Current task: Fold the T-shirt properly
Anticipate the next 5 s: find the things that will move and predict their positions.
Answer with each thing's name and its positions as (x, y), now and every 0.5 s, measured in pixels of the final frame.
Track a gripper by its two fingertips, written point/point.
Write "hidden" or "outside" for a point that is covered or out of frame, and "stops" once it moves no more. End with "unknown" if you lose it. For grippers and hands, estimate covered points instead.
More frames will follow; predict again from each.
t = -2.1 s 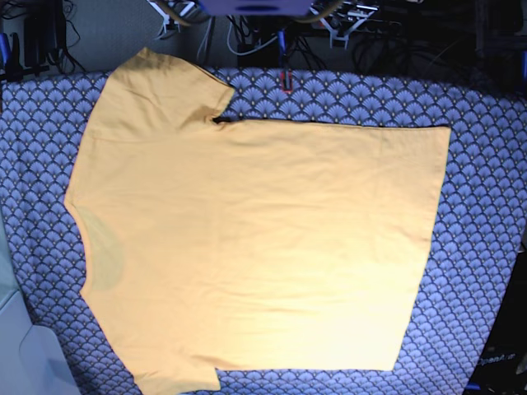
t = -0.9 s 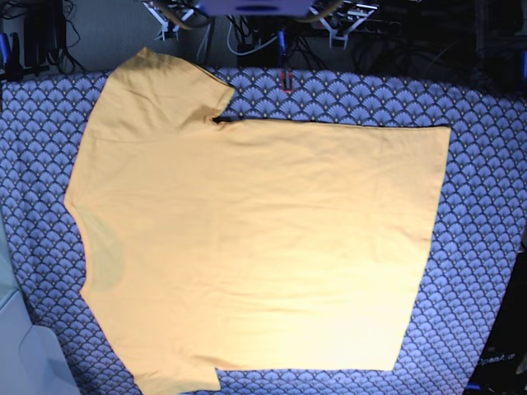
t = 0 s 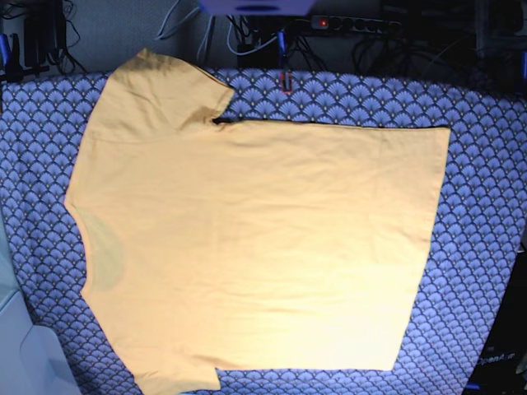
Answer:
robot's left gripper: outside outside outside (441, 20)/(441, 20) (494, 76)/(494, 76) (495, 88)/(495, 88) (510, 96)/(510, 96) (509, 96)/(509, 96) (509, 96)/(509, 96) (509, 96)/(509, 96) (511, 103)/(511, 103)
robot's right gripper: outside outside outside (93, 33)/(91, 33) (122, 83)/(120, 83) (75, 92)/(73, 92) (98, 93)/(80, 94) (105, 91)/(88, 91) (114, 90)/(97, 90) (124, 90)/(110, 91) (125, 89)/(124, 89)

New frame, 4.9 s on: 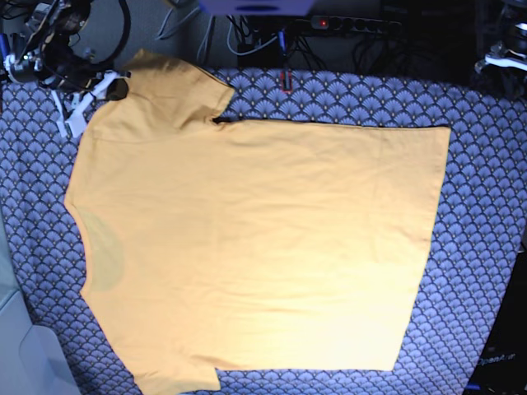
yellow T-shirt: (249, 233) (249, 233) (249, 233) (249, 233) (249, 233) (249, 233) (249, 233) (248, 234) (247, 246) (247, 266) (248, 278)
robot's left gripper: (510, 96)/(509, 96) (494, 123)/(494, 123) (487, 130)/(472, 141) (469, 140)/(457, 149) (450, 141)/(435, 148) (448, 137)/(435, 145) (442, 140)/(441, 141) (443, 143)/(442, 143) (455, 185)/(454, 186) (444, 215)/(444, 216) (438, 256)/(437, 257)
robot's right gripper: (126, 91)/(119, 91) (125, 89)/(124, 89) (125, 89)/(124, 89) (126, 91)/(124, 91) (125, 91)/(124, 92) (125, 91)/(124, 91) (125, 91)/(124, 92) (112, 100)/(110, 100) (101, 149)/(100, 149) (112, 213)/(111, 214) (108, 264)/(107, 264)

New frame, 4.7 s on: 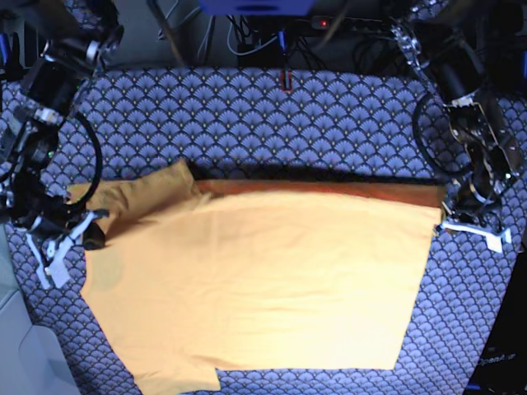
yellow T-shirt: (248, 276) (248, 280) (248, 285) (249, 289) stops
robot's left gripper: (445, 229)/(444, 230) (431, 273)/(430, 273) (427, 271)/(426, 272) (437, 289)/(436, 290) (441, 288)/(440, 288) (423, 283)/(421, 283) (431, 278)/(415, 286) (445, 270)/(422, 282) (431, 229)/(409, 242) (431, 225)/(410, 237) (434, 222)/(412, 234)
robot's right gripper: (103, 239)/(102, 240) (123, 271)/(122, 271) (110, 286)/(109, 286) (110, 291)/(109, 291) (113, 287)/(112, 287) (111, 289)/(110, 289) (114, 287)/(106, 288) (103, 272)/(80, 271) (103, 255)/(81, 253) (96, 239)/(75, 235) (97, 235)/(77, 230)

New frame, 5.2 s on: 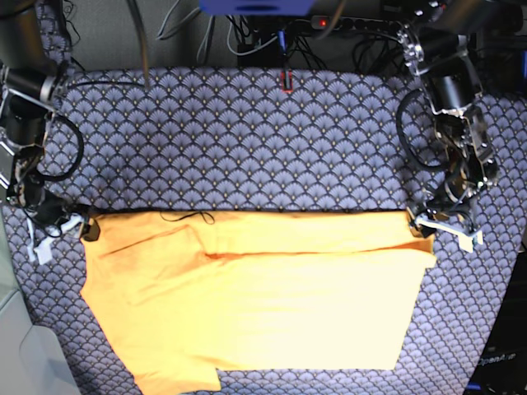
yellow T-shirt: (249, 290) (249, 290) (249, 290) (251, 287) (252, 273) (253, 242) (254, 213) (254, 199) (254, 195) stops
robot's left gripper: (435, 221)/(413, 234) (440, 228)/(418, 241) (435, 225)/(414, 238) (425, 225)/(423, 226) (439, 217)/(437, 218) (440, 171)/(438, 172) (457, 138)/(456, 139) (457, 119)/(455, 120) (459, 118)/(454, 121) (480, 117)/(457, 127) (500, 182)/(476, 192)
robot's right gripper: (100, 234)/(80, 229) (100, 230)/(94, 229) (101, 231)/(95, 229) (100, 230)/(97, 229) (98, 209)/(96, 209) (96, 161)/(93, 162) (97, 126)/(94, 127) (92, 107)/(89, 107) (95, 106)/(86, 108) (72, 102)/(49, 100) (44, 201)/(20, 202)

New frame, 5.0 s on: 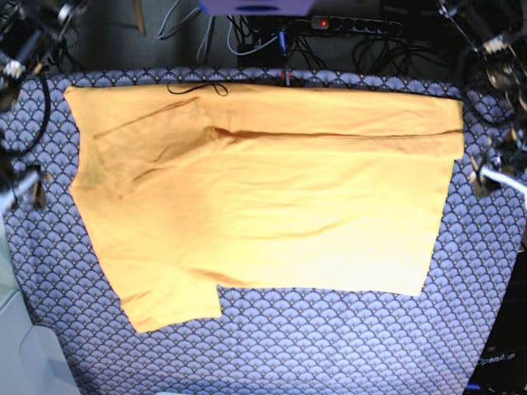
robot's left gripper: (500, 182)/(476, 192) (456, 270)/(429, 279) (431, 261)/(404, 266) (445, 263)/(417, 270) (469, 244)/(441, 251) (484, 226)/(457, 235) (488, 220)/(461, 229) (489, 228)/(462, 238) (449, 285)/(420, 291) (447, 272)/(420, 278) (440, 273)/(413, 278)
robot's right gripper: (44, 201)/(20, 202) (110, 272)/(89, 273) (124, 280)/(103, 280) (123, 256)/(102, 256) (125, 263)/(104, 263) (121, 258)/(100, 257) (116, 259)/(100, 257) (113, 259)/(111, 259) (108, 259)/(106, 259) stops

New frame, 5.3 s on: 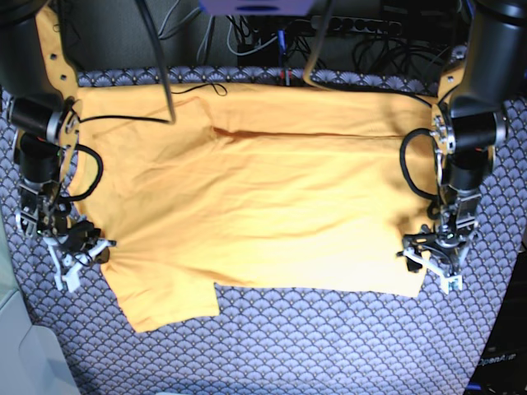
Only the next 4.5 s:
yellow T-shirt: (254, 193) (254, 193) (254, 193) (254, 193) (254, 193) (255, 188) (255, 178) (254, 166) (257, 154) (259, 149)
robot's left gripper: (438, 262)/(411, 268) (429, 266)/(404, 269) (415, 267)/(414, 267) (416, 268)/(415, 268) (424, 299)/(423, 299) (438, 261)/(437, 261) (441, 248)/(440, 248) (454, 222)/(453, 222) (455, 201)/(454, 201) (470, 194)/(470, 194)
robot's right gripper: (108, 260)/(106, 259) (107, 259)/(106, 259) (108, 259)/(106, 259) (108, 259)/(106, 259) (108, 259)/(106, 259) (107, 247)/(105, 247) (103, 229)/(101, 229) (75, 204)/(73, 204) (87, 168)/(85, 169) (88, 151)/(86, 151)

